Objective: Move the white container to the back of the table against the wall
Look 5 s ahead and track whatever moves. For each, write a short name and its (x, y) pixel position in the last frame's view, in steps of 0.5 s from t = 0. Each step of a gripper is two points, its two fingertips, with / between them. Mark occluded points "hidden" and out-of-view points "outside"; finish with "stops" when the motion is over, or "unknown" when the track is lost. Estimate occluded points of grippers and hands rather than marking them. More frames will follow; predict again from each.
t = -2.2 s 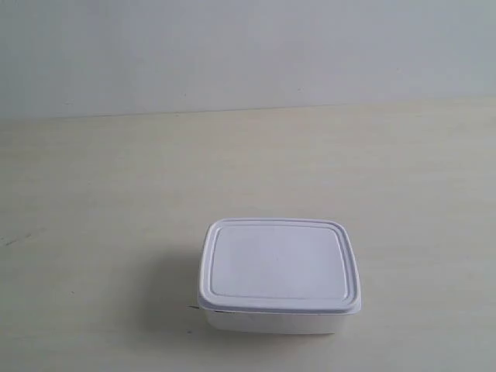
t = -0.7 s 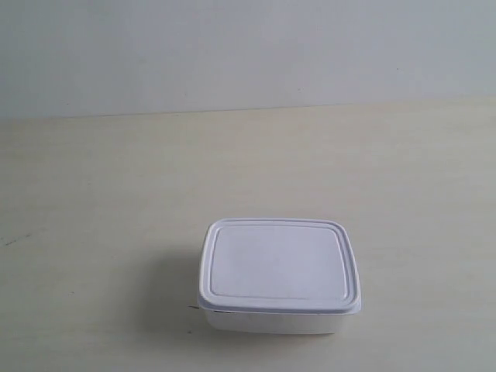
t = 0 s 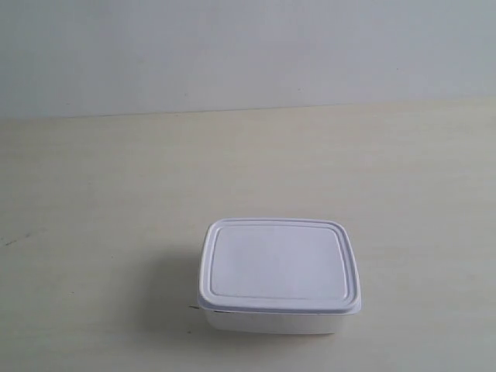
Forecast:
white lidded plastic container: (279, 275) (279, 275) (279, 275) (279, 275) (279, 275) (279, 275) (279, 275) (279, 275) (279, 275) (279, 275) (278, 265)
robot's left gripper: outside outside outside outside outside outside (164, 219)/(165, 219) (199, 311)/(200, 311) (252, 352)/(253, 353) (247, 336)/(248, 337) (253, 317)/(254, 317)
robot's right gripper: outside outside outside outside outside (443, 116)/(444, 116) (359, 203)/(360, 203) (347, 300)/(348, 300) (352, 346)/(353, 345) (352, 347)/(353, 346) (328, 319)/(329, 318)

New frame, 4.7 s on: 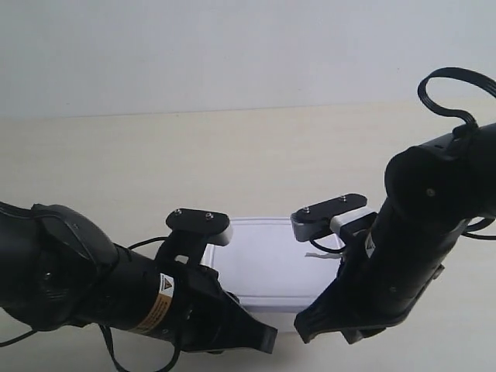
white lidded plastic container: (279, 275) (277, 259) (276, 242) (278, 229) (281, 221) (284, 205) (283, 187) (282, 172) (283, 162) (286, 154) (282, 143)
robot's left gripper: (253, 331)/(254, 332) (255, 308)/(257, 309) (252, 289)/(253, 289) (235, 273)/(236, 273) (233, 261)/(234, 262) (236, 243)/(237, 243) (250, 228)/(251, 228) (237, 201)/(238, 202) (236, 185)/(237, 186) (245, 177)/(246, 177) (237, 174)/(238, 175)
robot's right gripper: (343, 338)/(344, 337) (323, 312)/(325, 311) (315, 303)/(316, 302) (307, 276)/(308, 275) (300, 264)/(302, 263) (316, 242)/(317, 242) (315, 218)/(316, 218) (297, 203)/(298, 203) (305, 193)/(306, 193) (300, 185)/(301, 185) (290, 175)/(291, 175)

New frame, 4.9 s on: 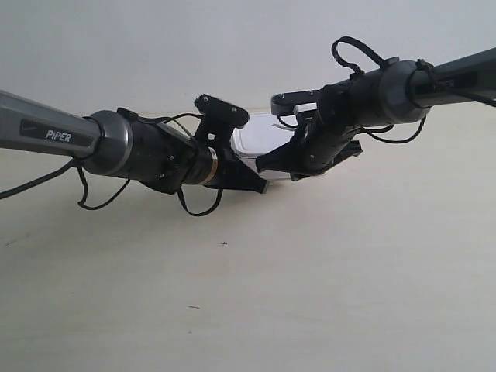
white lidded plastic container: (283, 145) (280, 135) (278, 130) (276, 124) (275, 120) (274, 116) stops
robot's left gripper: (240, 170)/(241, 171) (214, 172)/(214, 172) (150, 212)/(151, 213) (102, 282)/(103, 282) (89, 340)/(89, 341) (78, 308)/(79, 309) (78, 308)/(79, 309) (78, 309)/(79, 310) (77, 307)/(78, 308) (44, 271)/(44, 272) outside
robot's right gripper: (292, 176)/(293, 176) (283, 166)/(284, 166) (282, 159)/(283, 159) (276, 142)/(277, 142) (270, 135)/(270, 134) (271, 136)/(272, 135) (271, 134)/(271, 133) (286, 137)/(286, 136) (289, 140)/(289, 139) (293, 118)/(293, 118) (346, 87)/(347, 87)

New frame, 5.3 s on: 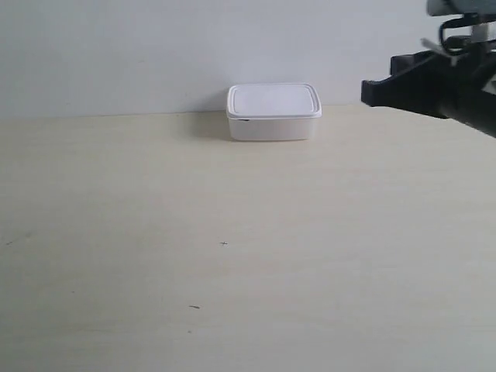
robot's left gripper: outside outside outside outside outside outside (3, 348)/(3, 349) outside outside outside outside
robot's right gripper: (397, 63)/(398, 63) outside outside outside outside outside outside outside outside stops

